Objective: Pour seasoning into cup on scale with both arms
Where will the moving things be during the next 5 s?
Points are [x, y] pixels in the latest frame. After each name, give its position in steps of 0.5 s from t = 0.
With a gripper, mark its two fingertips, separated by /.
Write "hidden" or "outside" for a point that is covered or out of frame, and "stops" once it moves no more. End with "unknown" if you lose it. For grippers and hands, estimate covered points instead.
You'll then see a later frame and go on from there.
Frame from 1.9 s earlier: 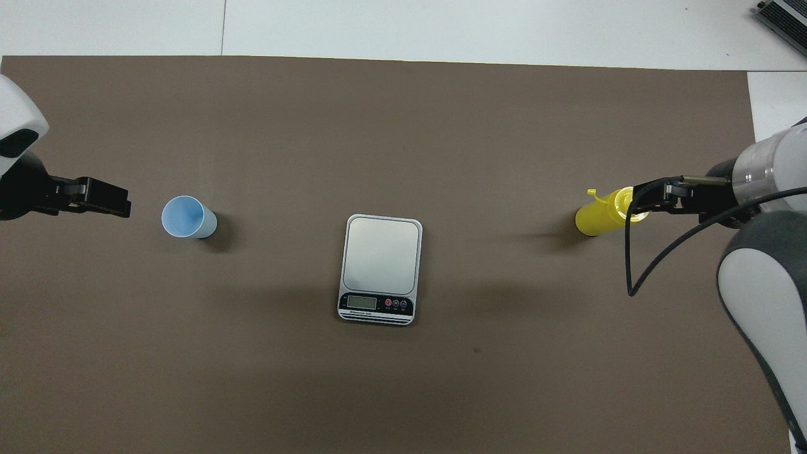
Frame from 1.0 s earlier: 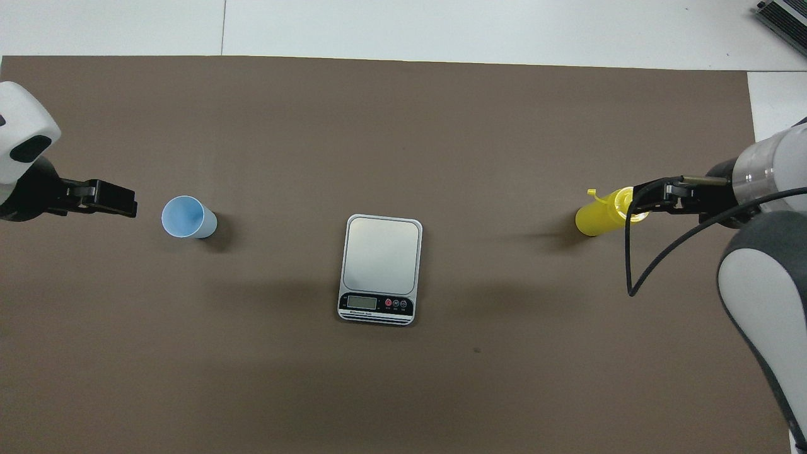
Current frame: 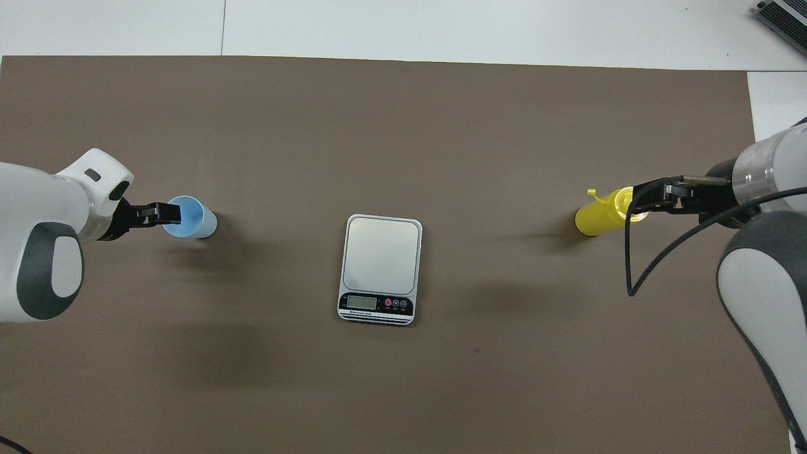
blue cup: [189, 218] [189, 218] [189, 218] [194, 199] [276, 202] [366, 235] [374, 235] [382, 237] stops
yellow squeeze bottle: [612, 212] [612, 212] [612, 212] [612, 212] [612, 212] [612, 212] [612, 212] [612, 212] [611, 212] [609, 213] [591, 204]
robot's left gripper: [173, 216]/[125, 224] [191, 218]/[148, 227] [182, 220]/[172, 222] [179, 202]/[177, 202] [265, 205]/[263, 205] [347, 233]/[345, 233] [359, 235]/[357, 235] [365, 236]/[363, 236] [372, 236]/[357, 237] [338, 205]/[287, 212] [262, 194]/[206, 196]
robot's right gripper: [699, 215]/[637, 206] [699, 215]/[637, 206] [699, 215]/[637, 207] [700, 226]/[638, 217] [700, 211]/[640, 199] [698, 203]/[654, 168] [680, 193]/[653, 149] [652, 214]/[628, 173] [629, 228]/[607, 189] [617, 237]/[595, 197] [593, 227]/[581, 198]

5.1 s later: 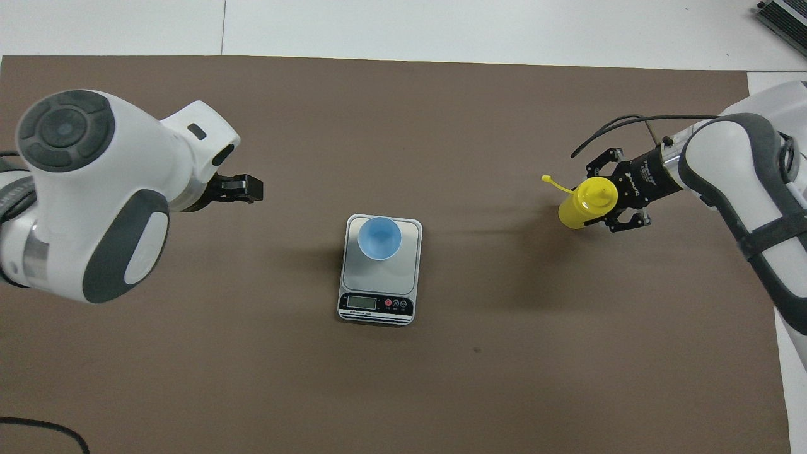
yellow squeeze bottle: [588, 203] [517, 193] [475, 192] [464, 161] [440, 148] [431, 144] [416, 151] [420, 148] [432, 145] [444, 165] [485, 180]
robot's left gripper: [248, 193]/[191, 195] [155, 201]/[92, 198] [76, 209]/[5, 203] [75, 229]/[1, 222] [75, 225]/[1, 218] [79, 215]/[7, 209] stops
robot's right gripper: [587, 222]/[575, 193] [532, 212]/[523, 183] [504, 201]/[493, 172] [482, 168]/[467, 139] [453, 150]/[431, 126] [444, 144]/[418, 126] [430, 151]/[403, 134] [434, 147]/[407, 130] [445, 149]/[427, 124] [459, 174]/[451, 144] [508, 193]/[504, 161]

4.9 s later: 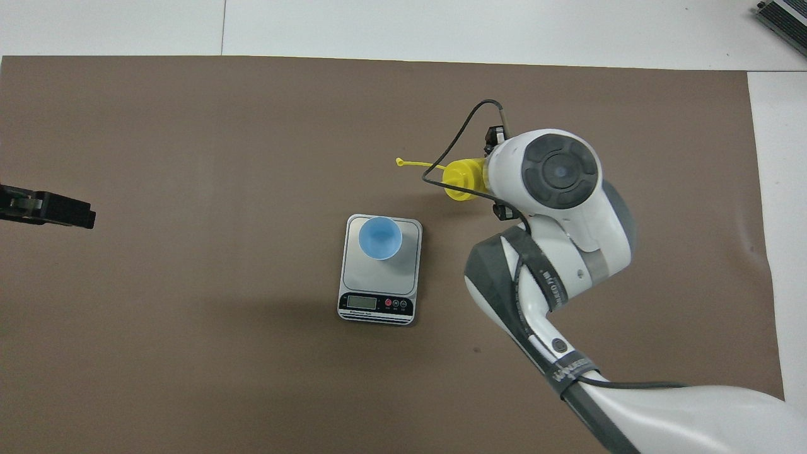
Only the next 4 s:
yellow squeeze bottle: [475, 178] [541, 190] [572, 209] [587, 233] [600, 240] stops
robot's right gripper: [498, 189]/[494, 158] [547, 211]/[541, 180] [578, 236]/[573, 207] [590, 256]/[584, 228] [604, 256]/[597, 209] [657, 244]/[629, 202] [672, 229]/[622, 204] [693, 222]/[629, 211] [702, 225]/[636, 221]

